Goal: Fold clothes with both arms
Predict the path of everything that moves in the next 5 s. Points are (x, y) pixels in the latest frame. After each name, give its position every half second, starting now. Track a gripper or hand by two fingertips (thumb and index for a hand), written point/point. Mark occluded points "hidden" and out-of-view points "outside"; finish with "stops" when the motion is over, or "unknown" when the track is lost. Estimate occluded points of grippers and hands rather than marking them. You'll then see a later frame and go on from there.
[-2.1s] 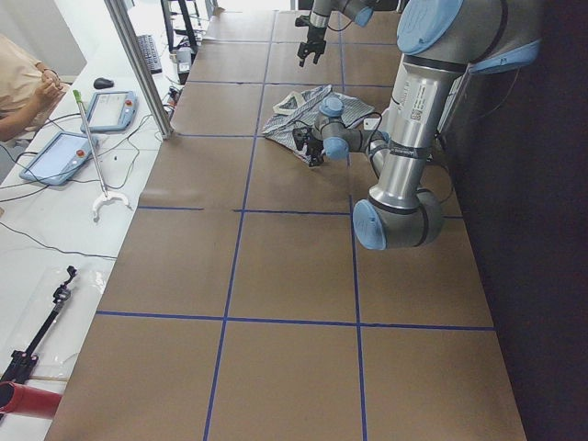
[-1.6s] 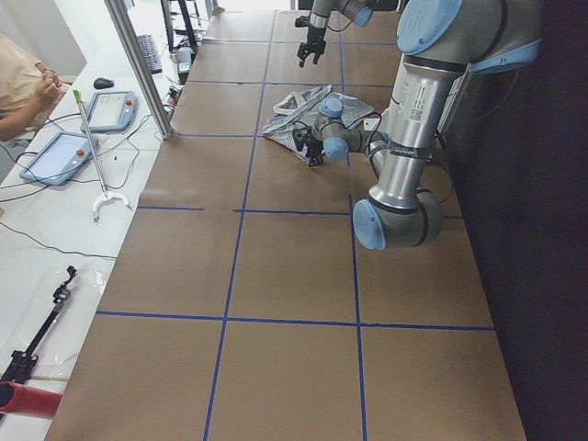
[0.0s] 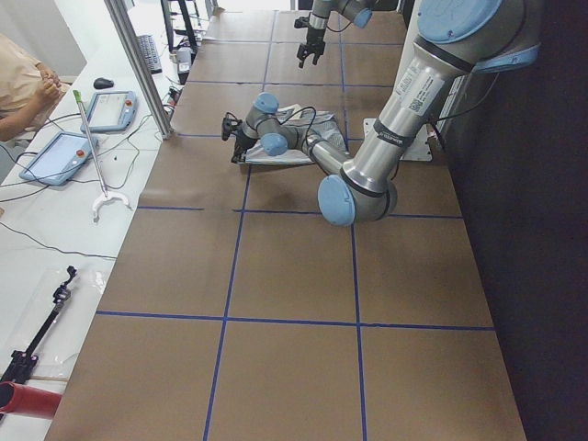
striped shirt: (294, 138) (280, 144) (270, 148) stops
robot's left gripper: (236, 162)/(236, 162) (203, 169)/(204, 166) (218, 168)/(220, 154) (231, 169)/(233, 154) (233, 169)/(234, 154) (233, 168)/(235, 153) (235, 169)/(236, 154) stops
robot's right gripper: (302, 69)/(315, 66) (302, 69)/(315, 67) (300, 81)/(312, 78) (309, 108)/(317, 99) (318, 124)/(319, 110) (321, 132)/(321, 117) (321, 135)/(321, 120) (321, 133)/(320, 117) (319, 113)/(317, 98) (317, 116)/(313, 101) (310, 130)/(308, 115)

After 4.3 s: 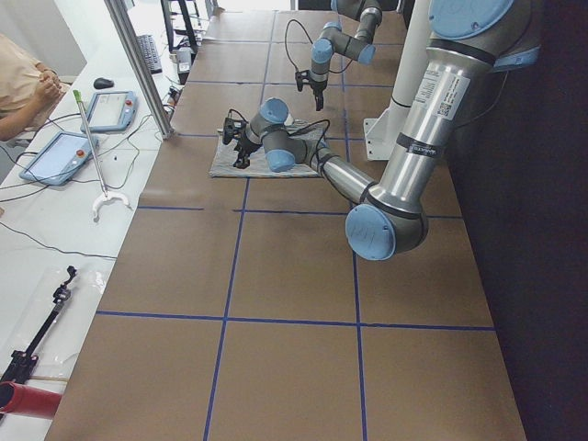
robot's left gripper: (236, 167)/(237, 152) (238, 169)/(239, 154) (238, 170)/(239, 155) (238, 170)/(239, 155) (239, 170)/(239, 155) (243, 169)/(244, 154) (248, 173)/(249, 158) stops
robot's right gripper: (319, 111)/(316, 96) (313, 125)/(310, 109) (310, 132)/(308, 116) (305, 129)/(303, 113) (300, 116)/(298, 102) (291, 118)/(289, 103) (281, 133)/(281, 118) (286, 138)/(285, 123) (287, 137)/(286, 122) (281, 130)/(281, 115) (281, 114)/(279, 100)

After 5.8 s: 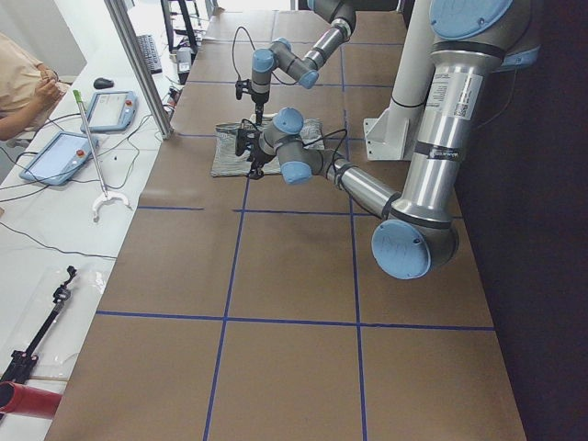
robot's right gripper: (261, 125)/(261, 110) (253, 133)/(254, 119) (240, 120)/(241, 106) (246, 113)/(250, 100) (279, 113)/(288, 106) (300, 120)/(308, 114) (304, 122)/(312, 117) (305, 123)/(313, 118) (308, 124)/(315, 120) stops

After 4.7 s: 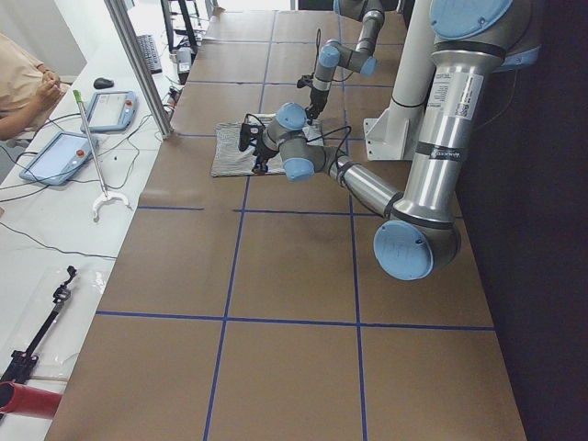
striped shirt: (267, 146) (267, 146) (271, 145) (276, 143) (280, 141) stops
robot's left gripper: (254, 171)/(255, 156) (255, 171)/(256, 156) (256, 169)/(256, 154) (274, 156)/(273, 140) (311, 154)/(306, 139) (332, 164)/(326, 151) (338, 169)/(333, 157) (338, 169)/(335, 162) (338, 168)/(336, 163) (338, 168)/(337, 165) (339, 154)/(339, 153)
robot's right gripper: (310, 125)/(316, 121) (313, 124)/(314, 124) (314, 122)/(314, 121) (322, 116)/(323, 116) (325, 114)/(326, 114) (326, 113)/(326, 113) stops

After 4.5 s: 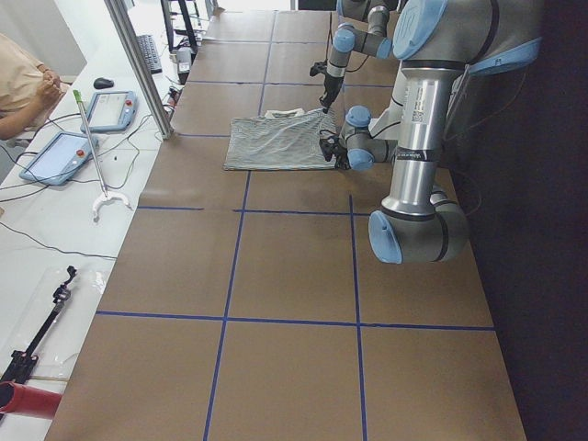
hand on the left: (51, 81)/(60, 88) (52, 82)/(60, 89) (52, 83)/(60, 90) (52, 84)/(61, 91) (52, 85)/(61, 91) (43, 79)/(51, 83) (31, 71)/(40, 74) outside outside outside (0, 66)/(2, 61)
robot's left gripper: (338, 168)/(337, 165) (340, 151)/(340, 151) (336, 123)/(336, 122) (298, 126)/(298, 125) (265, 142)/(265, 142) (238, 157)/(238, 148) (245, 145)/(245, 137) (268, 135)/(268, 135) (268, 138)/(268, 138) (261, 139)/(261, 139) (236, 147)/(236, 146)
robot's right gripper: (326, 113)/(327, 113) (331, 110)/(331, 109) (335, 93)/(335, 92) (299, 94)/(299, 93) (269, 110)/(269, 109) (241, 111)/(252, 106) (241, 101)/(255, 95) (246, 92)/(259, 87) stops

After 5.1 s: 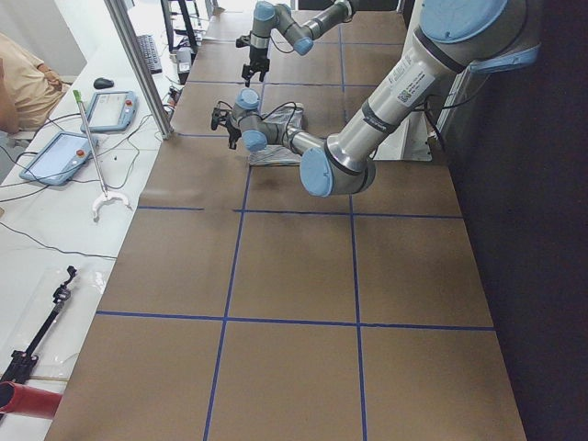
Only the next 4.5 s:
hand on the left: (0, 66)/(2, 61) (0, 67)/(3, 61) (1, 67)/(4, 62) (2, 67)/(7, 63) (4, 66)/(9, 64) (5, 66)/(11, 65) (5, 66)/(11, 65) (7, 64)/(16, 66) (14, 60)/(26, 67) (27, 56)/(41, 64)
hand on the right: (48, 80)/(55, 90) (48, 80)/(55, 90) (48, 80)/(55, 90) (48, 80)/(55, 90) (48, 81)/(55, 91) (49, 81)/(55, 91) (49, 81)/(55, 91) (53, 82)/(60, 91) (62, 85)/(70, 90) outside
robot's left gripper: (232, 147)/(232, 146) (230, 145)/(230, 145) (223, 171)/(223, 171) (188, 212)/(188, 212) (185, 269)/(187, 265) (246, 325)/(253, 294) (252, 330)/(261, 297) (259, 325)/(268, 292) (262, 316)/(270, 284) (260, 306)/(269, 274)
robot's right gripper: (249, 88)/(262, 83) (252, 83)/(265, 78) (259, 62)/(267, 55) (263, 27)/(267, 20) (276, 16)/(277, 10) (286, 17)/(285, 11) stops

